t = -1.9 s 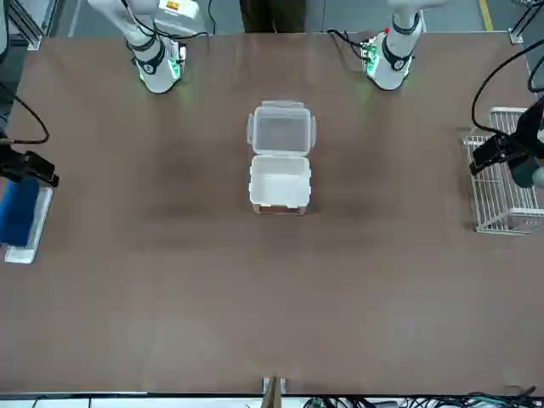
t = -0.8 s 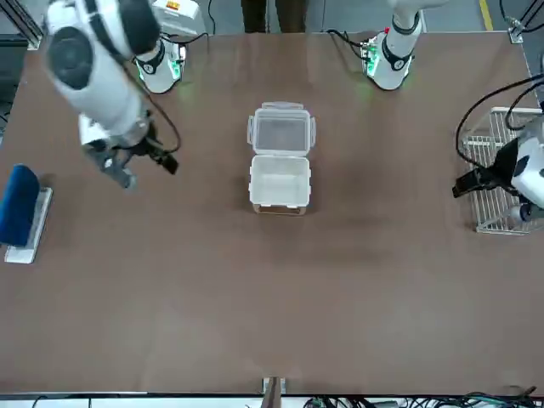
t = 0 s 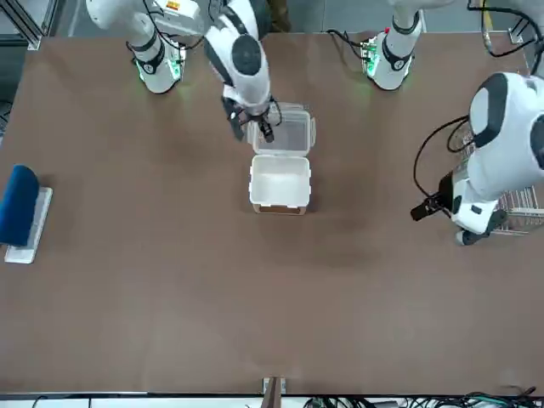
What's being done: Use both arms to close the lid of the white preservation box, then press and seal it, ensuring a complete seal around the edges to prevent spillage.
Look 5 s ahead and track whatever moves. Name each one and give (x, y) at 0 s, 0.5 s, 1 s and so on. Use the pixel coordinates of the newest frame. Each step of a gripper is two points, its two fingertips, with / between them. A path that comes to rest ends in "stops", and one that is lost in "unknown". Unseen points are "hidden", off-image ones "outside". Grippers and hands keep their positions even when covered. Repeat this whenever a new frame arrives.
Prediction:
left gripper: (268, 141)/(273, 139) (273, 134)/(279, 132) (279, 127)/(285, 125) (285, 121)/(291, 118) (283, 120)/(289, 118) (282, 120)/(287, 118) (282, 117)/(287, 115) (282, 112)/(287, 110) (281, 110)/(287, 109) (277, 119)/(284, 118) (273, 142)/(280, 140)
right gripper: (411, 212)/(416, 220) (406, 209)/(410, 216) (401, 205)/(405, 213) (395, 201)/(400, 209) (395, 201)/(400, 210) (395, 202)/(400, 211) (397, 202)/(402, 211) (400, 203)/(405, 211) (403, 204)/(408, 213) (404, 208)/(409, 217) (392, 214)/(397, 223)

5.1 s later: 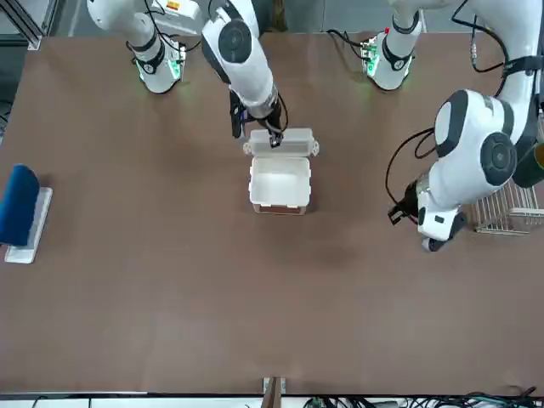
white preservation box with hinged lid: (280, 171) (280, 180) stops
left gripper: (272, 147)/(280, 145) (266, 178)/(275, 175) (259, 190)/(271, 187) (269, 191)/(279, 188) (279, 192)/(287, 190) stops
right gripper: (388, 215)/(394, 224) (378, 218)/(383, 227) (366, 218)/(371, 228) (353, 207)/(358, 215) (339, 196)/(345, 203) (328, 192)/(334, 199) (321, 194)/(327, 199) (317, 193)/(323, 198) stops

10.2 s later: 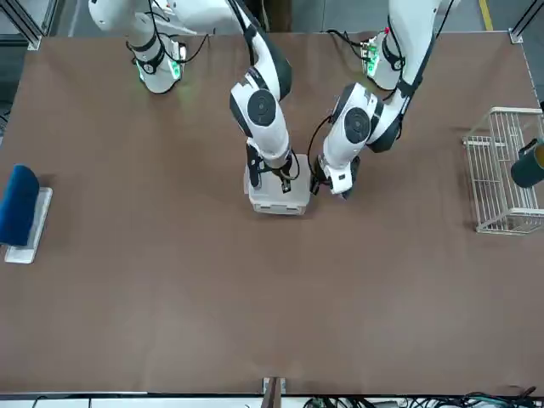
left gripper: (283, 192)/(290, 190) (283, 192)/(290, 190) (280, 188)/(287, 186) (253, 188)/(259, 186) (229, 189)/(234, 185) (227, 187)/(232, 183) (235, 188)/(240, 184) (241, 189)/(246, 184) stops
right gripper: (310, 191)/(316, 195) (313, 180)/(320, 184) (319, 186)/(326, 190) (304, 185)/(310, 191) (276, 181)/(282, 186) (260, 182)/(266, 187) (254, 186)/(260, 191) (250, 190)/(256, 195) stops

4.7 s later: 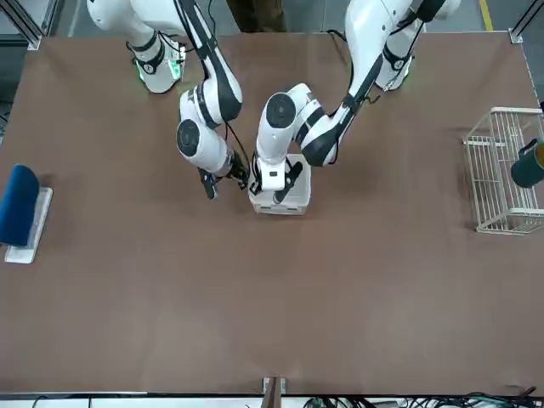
left gripper: (242, 190)/(247, 185) (242, 190)/(247, 185) (242, 190)/(247, 185) (242, 190)/(247, 186) (243, 192)/(248, 188) (242, 192)/(247, 187) (231, 193)/(236, 188) (227, 203)/(231, 197) (243, 222)/(247, 215) (260, 241)/(263, 234) (271, 231)/(273, 224)
right gripper: (250, 190)/(256, 195) (250, 190)/(256, 195) (250, 190)/(256, 195) (250, 190)/(256, 196) (250, 190)/(256, 196) (250, 190)/(256, 196) (257, 194)/(263, 199) (268, 196)/(275, 201) (278, 192)/(285, 197) (288, 188)/(294, 193) (289, 188)/(295, 193)

